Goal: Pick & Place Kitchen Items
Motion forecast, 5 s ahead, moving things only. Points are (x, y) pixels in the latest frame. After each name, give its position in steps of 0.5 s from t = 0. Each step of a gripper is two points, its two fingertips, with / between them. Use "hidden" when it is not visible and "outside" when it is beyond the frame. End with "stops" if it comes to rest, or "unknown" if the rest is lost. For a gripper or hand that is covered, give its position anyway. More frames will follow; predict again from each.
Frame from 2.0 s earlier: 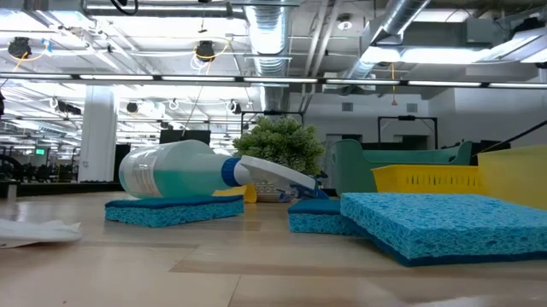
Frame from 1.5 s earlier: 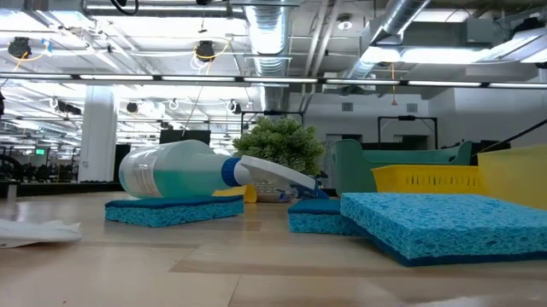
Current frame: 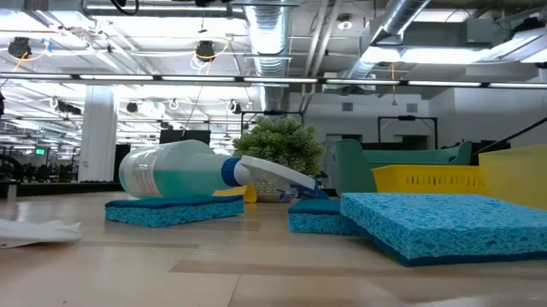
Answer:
robot's left gripper: outside outside outside outside outside outside outside outside outside (263, 10)/(258, 10) (259, 19)/(252, 16)

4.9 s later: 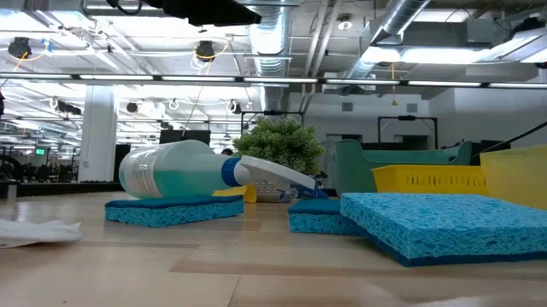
blue sponge with light side up: (453, 226) (453, 226) (453, 226) (453, 226) (453, 226) (453, 226) (453, 226) (453, 223) (448, 224) (439, 174) (442, 185)
robot's left gripper: (260, 20)/(255, 19) (240, 10)/(219, 10) (238, 30)/(222, 33) (239, 30)/(223, 32) (239, 29)/(223, 32) (240, 27)/(225, 29) (241, 25)/(226, 28) (241, 25)/(226, 28) (241, 25)/(226, 28) (241, 25)/(226, 28) (246, 16)/(233, 13)
robot's right gripper: outside outside outside outside outside (500, 71)/(451, 85) (477, 149)/(433, 155) (487, 195)/(453, 201) (477, 201)/(475, 201) (467, 135)/(467, 135) (433, 37)/(433, 37)

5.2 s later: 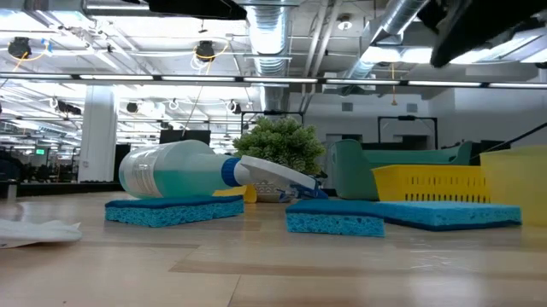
blue sponge with light side up: (446, 215) (446, 215) (448, 214) (443, 194) (401, 68) hidden hidden hidden hidden hidden hidden
robot's left gripper: (246, 16)/(233, 13) (246, 16)/(232, 13) (246, 16)/(232, 13) (246, 17)/(232, 13) (246, 17)/(232, 14) outside outside outside outside outside outside
robot's right gripper: (436, 65)/(436, 65) (472, 148)/(443, 153) (465, 229)/(437, 221) (453, 206)/(452, 206) (392, 4)/(392, 4) outside outside outside outside outside outside

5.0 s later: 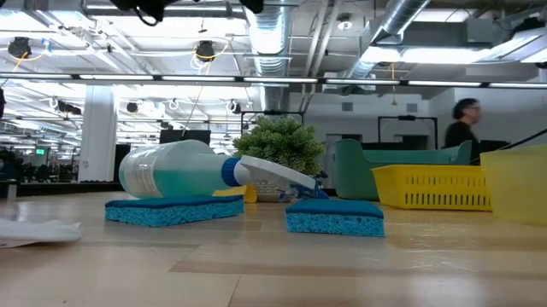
blue sponge with light side up: hidden (263, 3) (280, 6) (283, 3) (288, 3) (301, 10) (315, 19) (305, 14) (295, 9) (317, 32) (362, 75)
robot's left gripper: outside (250, 0)/outside (260, 6)/(259, 6) (277, 1)/(276, 0) outside (291, 42)/(290, 42) (289, 29)/(289, 29) (271, 3)/(271, 2) (274, 8)/(274, 8) (277, 47)/(277, 43) (252, 48)/(257, 44)
robot's right gripper: outside outside outside outside outside outside outside outside outside outside (382, 48)/(382, 48)

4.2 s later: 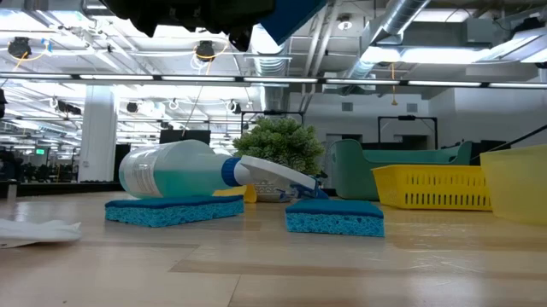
blue sponge with light side up: (291, 7) (335, 49) (379, 92) (424, 134) (432, 146) (439, 159) (440, 160) (438, 160) (437, 159) hidden hidden
robot's left gripper: (275, 9)/(274, 8) (263, 65)/(266, 63) (248, 42)/(254, 38) stops
robot's right gripper: outside outside (410, 62)/(410, 62) (439, 113)/(439, 113) (444, 131)/(444, 131) (446, 146)/(446, 147) (444, 135)/(444, 135) (444, 141)/(444, 141) (442, 140)/(445, 143) (433, 129)/(450, 145) (422, 103)/(440, 120)

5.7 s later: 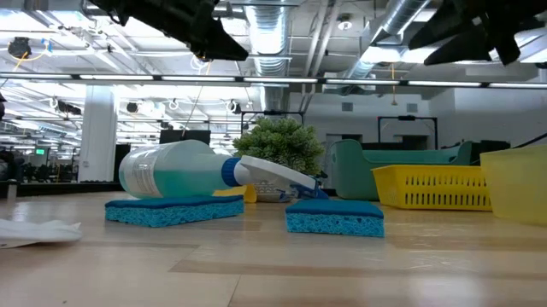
spray bottle with teal liquid: (203, 171) (203, 171) (203, 171) (203, 171) (203, 171) (203, 171) (202, 172) (197, 172) (192, 173) stops
crumpled clear plastic bottle: hidden hidden hidden hidden hidden hidden hidden hidden hidden (209, 145) (196, 133)
robot's left gripper: (245, 59)/(247, 57) (236, 69)/(233, 66) (227, 113)/(227, 113) (225, 147)/(224, 148) (196, 152)/(199, 156) (189, 160)/(191, 162) (192, 168)/(193, 170) (191, 181)/(191, 186) (188, 175)/(187, 180) (185, 129)/(180, 136) (176, 106)/(165, 111)
robot's right gripper: (410, 47)/(424, 62) (406, 49)/(420, 60) (409, 39)/(421, 51) (412, 30)/(423, 43) stops

